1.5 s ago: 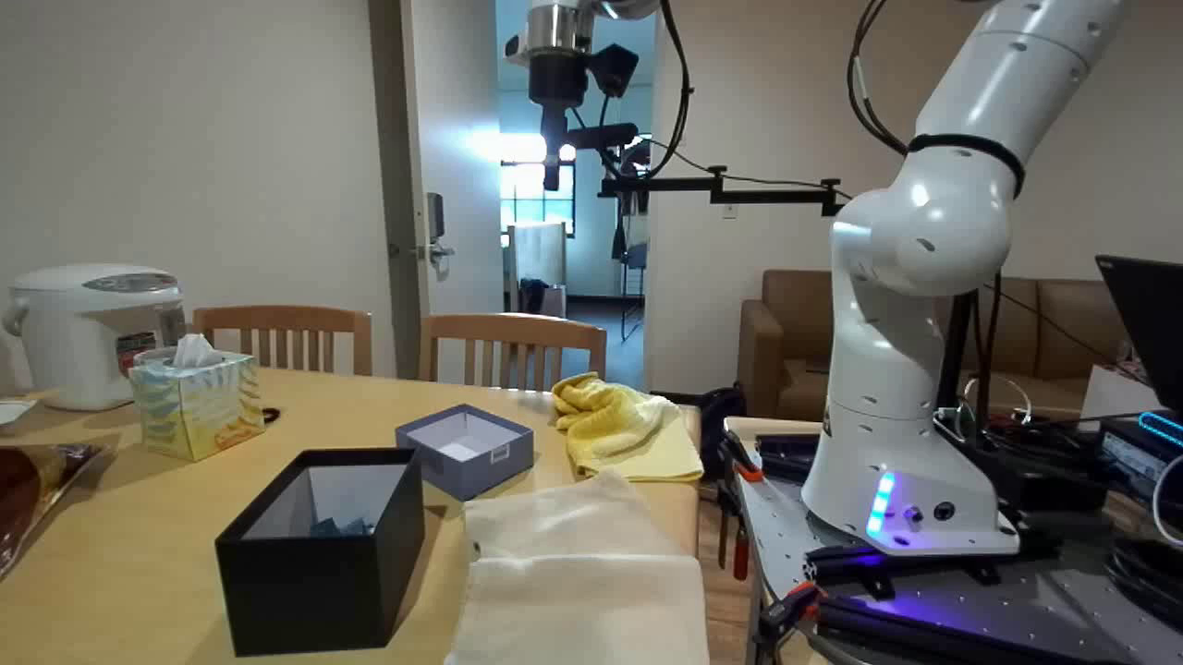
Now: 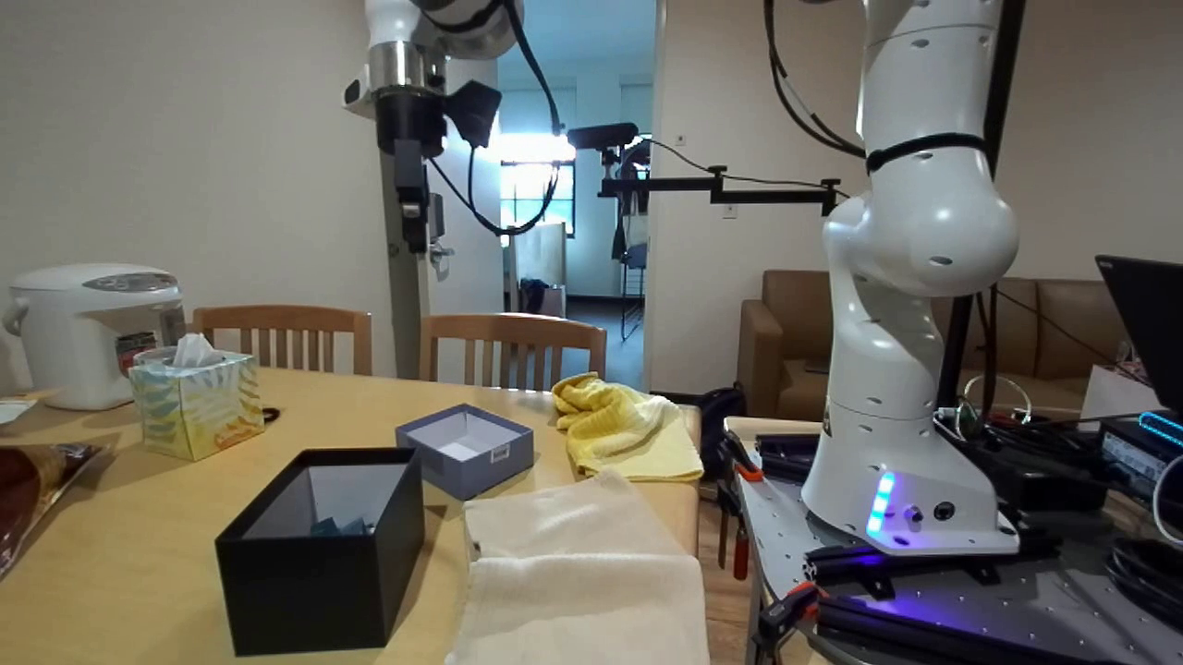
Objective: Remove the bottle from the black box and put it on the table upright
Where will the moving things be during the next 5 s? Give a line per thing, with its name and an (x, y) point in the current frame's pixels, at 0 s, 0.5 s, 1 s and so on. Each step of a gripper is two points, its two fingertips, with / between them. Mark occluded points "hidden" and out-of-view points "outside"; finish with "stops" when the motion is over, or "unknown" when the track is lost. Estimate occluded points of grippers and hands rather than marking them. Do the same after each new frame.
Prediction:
green bottle with white label: (338, 545) (338, 545) (338, 545) (338, 545) (338, 545) (338, 545) (338, 545) (338, 545) (331, 555) (318, 567) (307, 549)
black open box: (323, 549) (323, 549) (323, 549) (323, 549) (323, 549) (323, 549) (323, 549) (323, 549) (318, 550) (309, 556) (301, 561)
gripper: (420, 252)/(414, 242) (379, 298)/(355, 285) (385, 350)/(352, 351) (383, 384)/(353, 418) (372, 409)/(342, 449) (357, 415)/(319, 453) (347, 426)/(309, 466) (323, 463)/(282, 509) (322, 530)/(272, 583) (304, 582)/(268, 616) (300, 583)/(264, 614)

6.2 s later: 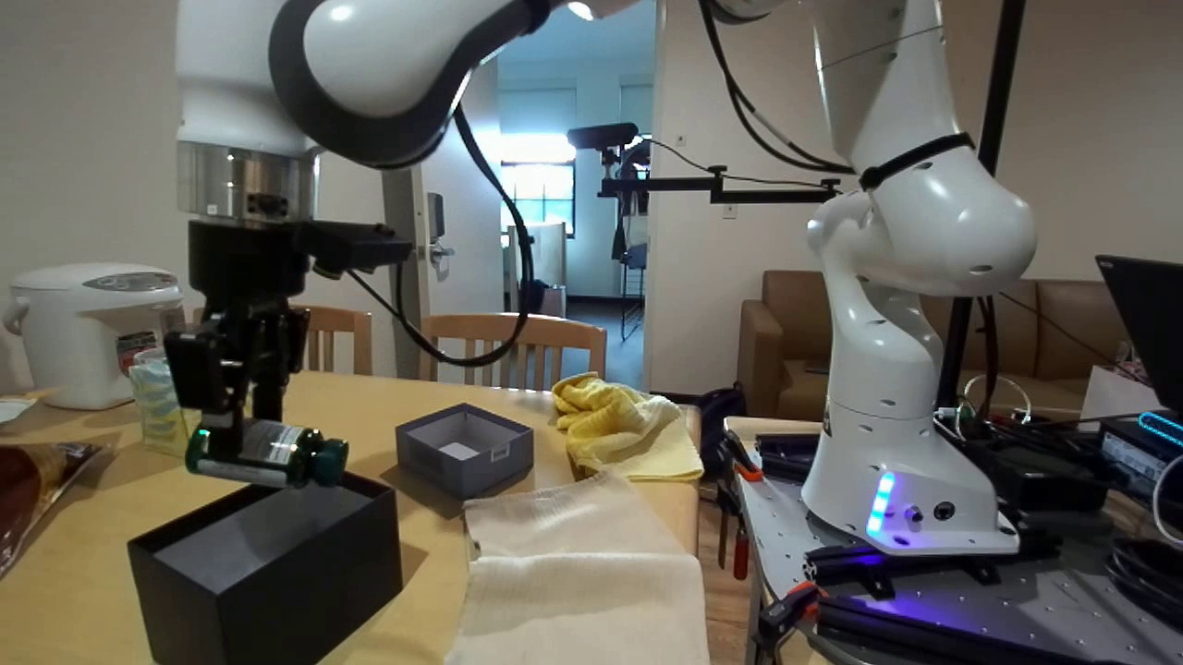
green bottle with white label: (266, 454) (355, 452) (443, 450) (514, 461) (512, 523) stops
gripper: (265, 429)/(228, 453) (351, 375)/(314, 392) (470, 396)/(440, 415) (512, 440)/(491, 461) (536, 429)/(519, 452) (461, 440)/(420, 479) (461, 440)/(421, 478) (465, 430)/(436, 472) (473, 474)/(435, 528) (484, 491)/(446, 548) (459, 481)/(418, 534)

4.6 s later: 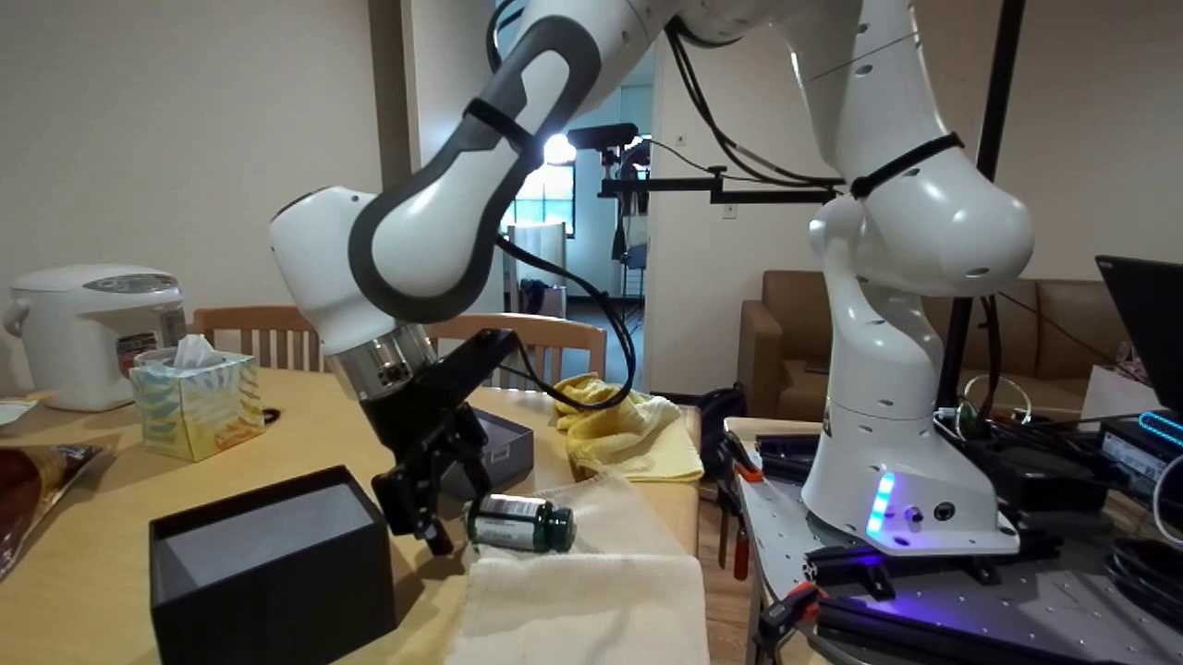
gripper: (484, 491)/(446, 548) (453, 474)/(410, 526) (514, 479)/(470, 526) (574, 489)/(534, 533) (580, 481)/(549, 526) (564, 451)/(552, 505) (538, 487)/(514, 537) (531, 510)/(508, 558) (532, 507)/(525, 556) (524, 501)/(534, 548) (518, 502)/(540, 539)

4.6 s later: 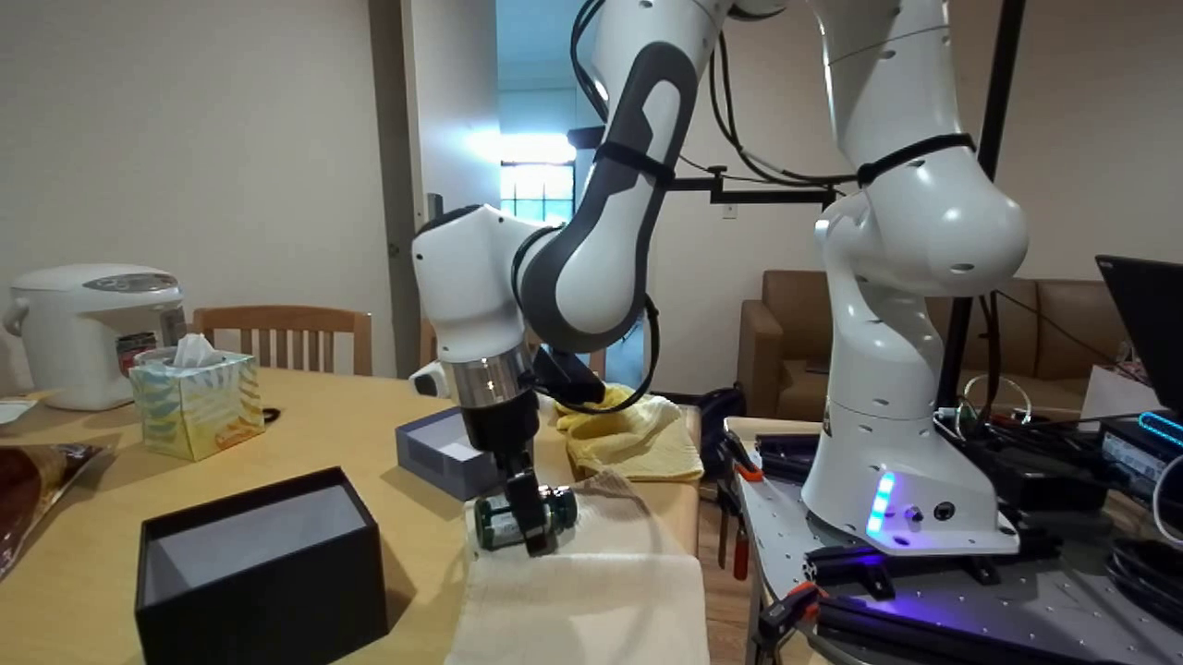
green bottle with white label: (523, 517) (520, 512) (541, 490) (567, 467) (583, 454) (593, 445) (593, 451) (589, 465) stops
gripper: (521, 500)/(536, 546) (519, 504)/(539, 537) (539, 499)/(551, 523) (585, 447)/(590, 474) (609, 414)/(615, 440) (618, 444)/(626, 471) (616, 412)/(624, 435) (599, 404)/(607, 435) (564, 424)/(563, 463) (540, 409)/(531, 448) (536, 418)/(521, 458)

